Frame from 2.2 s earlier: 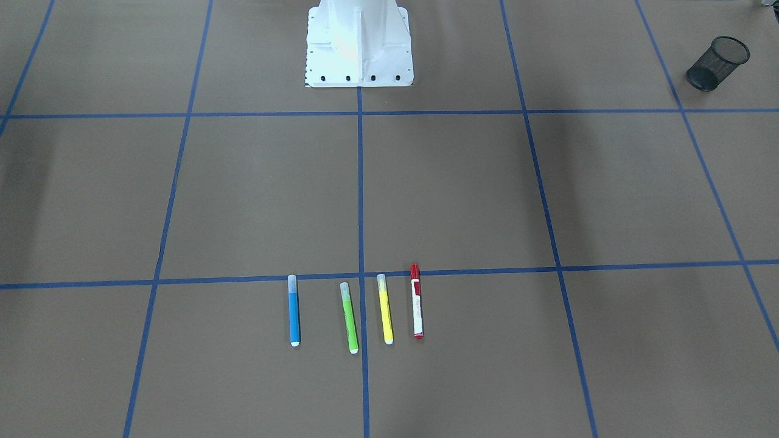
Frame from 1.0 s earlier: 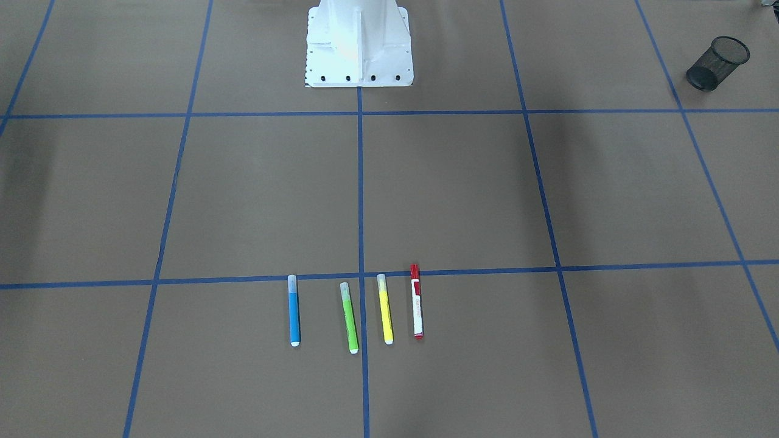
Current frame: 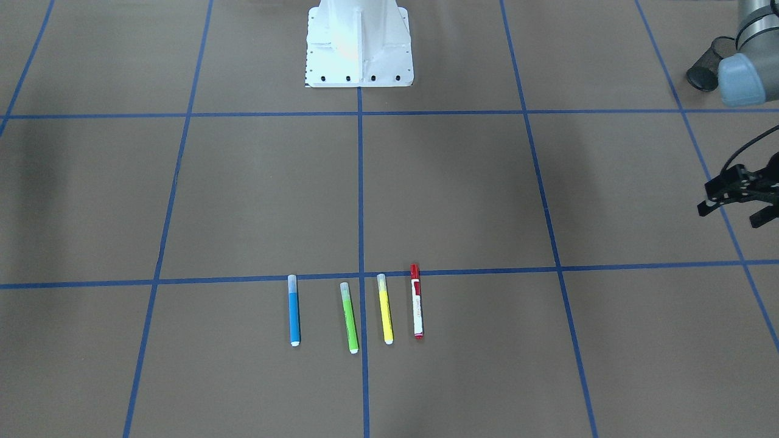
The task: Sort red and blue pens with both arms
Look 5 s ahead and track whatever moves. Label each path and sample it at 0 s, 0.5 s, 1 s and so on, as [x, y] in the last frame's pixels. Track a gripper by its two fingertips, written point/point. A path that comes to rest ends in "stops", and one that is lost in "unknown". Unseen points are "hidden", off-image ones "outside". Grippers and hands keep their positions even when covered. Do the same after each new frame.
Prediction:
red and white pen: [416, 302] [416, 302] [416, 302] [416, 302] [416, 302] [416, 302] [416, 302] [424, 302] [434, 303] [445, 304] [540, 309]
robot's left gripper: [749, 223]/[701, 213] [647, 267]/[598, 253] [544, 278]/[494, 270] [471, 292]/[424, 290] [444, 286]/[405, 284] [433, 284]/[398, 282] [426, 283]/[403, 282] [422, 282]/[406, 281] [416, 281]/[408, 281] [438, 283]/[430, 283] [523, 286]/[514, 288]
robot's right gripper: outside outside outside outside outside outside outside outside outside [11, 228]/outside [108, 259]/[50, 270]

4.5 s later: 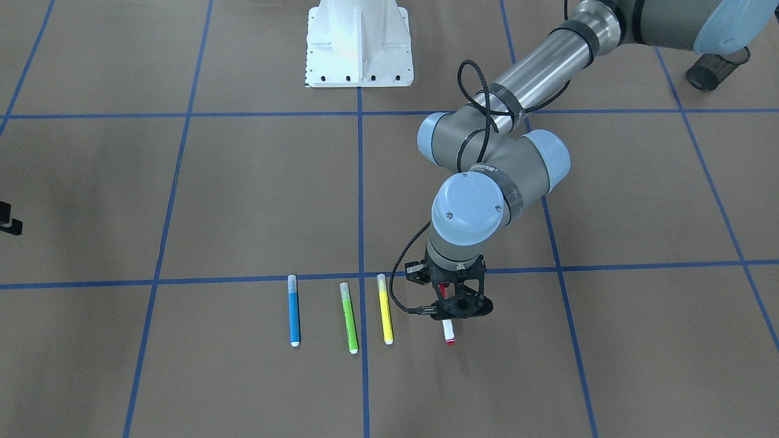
red and white pen: [446, 304] [545, 309] [627, 313] [676, 313] [692, 313] [694, 311] [696, 308] [696, 307] [698, 306] [728, 286] [759, 267]
blue pen: [293, 310] [293, 310] [293, 310] [293, 310] [293, 310] [293, 310] [293, 310] [293, 310] [292, 311] [262, 322] [233, 332]
robot's left gripper: [441, 283]/[433, 284] [529, 287]/[519, 288] [630, 288]/[621, 290] [673, 285]/[663, 287] [679, 285]/[669, 287] [682, 283]/[672, 285] [682, 277]/[673, 279] [684, 277]/[674, 279] [683, 277]/[674, 279] [685, 276]/[675, 278] [723, 258]/[714, 260]
robot's right gripper: [16, 229]/outside [113, 261]/[55, 271] [203, 313]/[148, 321] [272, 310]/[221, 315] [307, 291]/[261, 294] [312, 286]/[272, 288] [306, 287]/[280, 288] [301, 286]/[282, 287] [300, 285]/[283, 286] [296, 286]/[287, 287] [266, 295]/[257, 296]

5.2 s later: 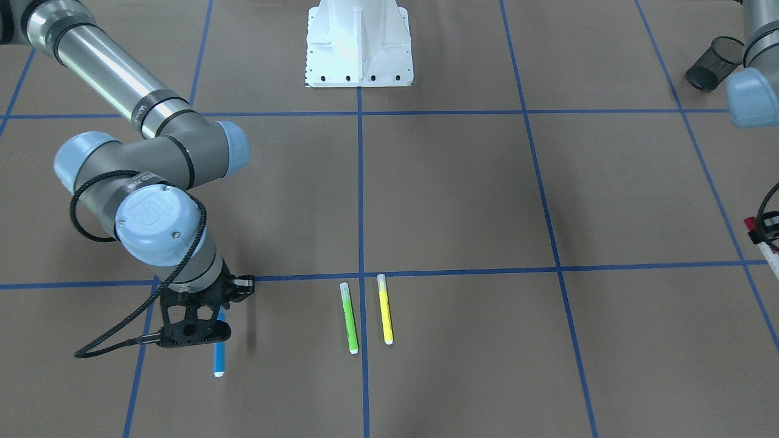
red and white pen: [772, 259] hidden hidden hidden hidden [759, 24] [749, 26] [740, 28] [729, 43] [718, 60] [717, 61]
robot's left gripper: [758, 239]/[749, 240] outside outside outside [758, 26]/[755, 30] [745, 10]/[744, 15] [735, 12]/[735, 17] [729, 18]/[729, 22] [726, 15]/[727, 26] [740, 11]/[744, 36] outside
robot's right gripper: [232, 303]/[222, 304] [111, 318]/[99, 321] outside outside outside outside outside outside outside outside outside

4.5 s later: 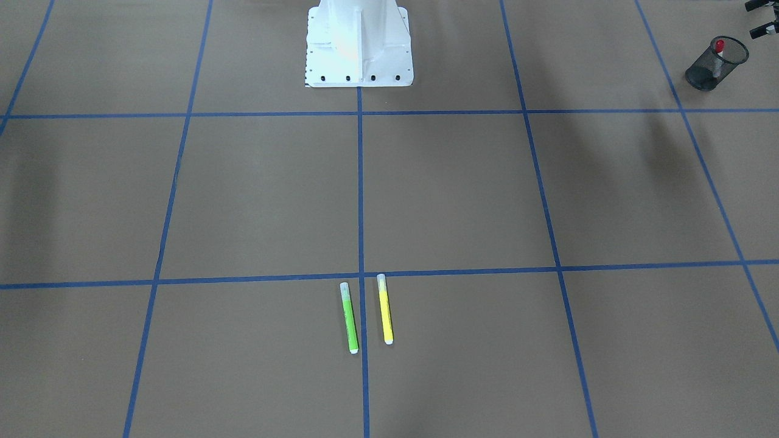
robot's left gripper: [742, 12]/[746, 37] outside outside outside outside outside outside outside outside outside outside

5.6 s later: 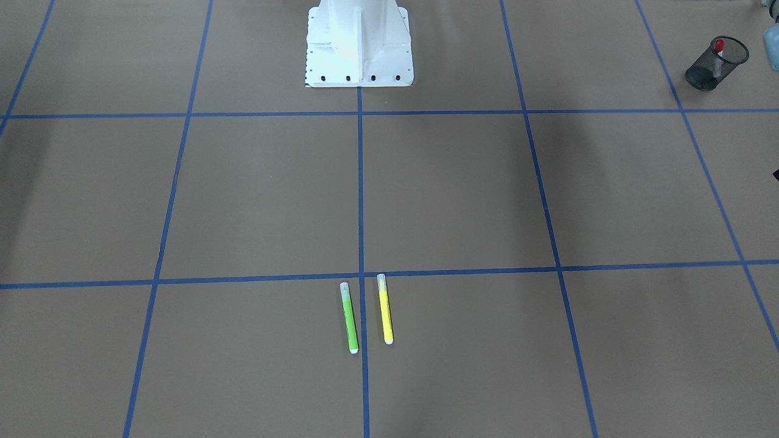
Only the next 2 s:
robot's left gripper: outside/[775, 179] outside/[775, 179] outside/[770, 168] outside outside

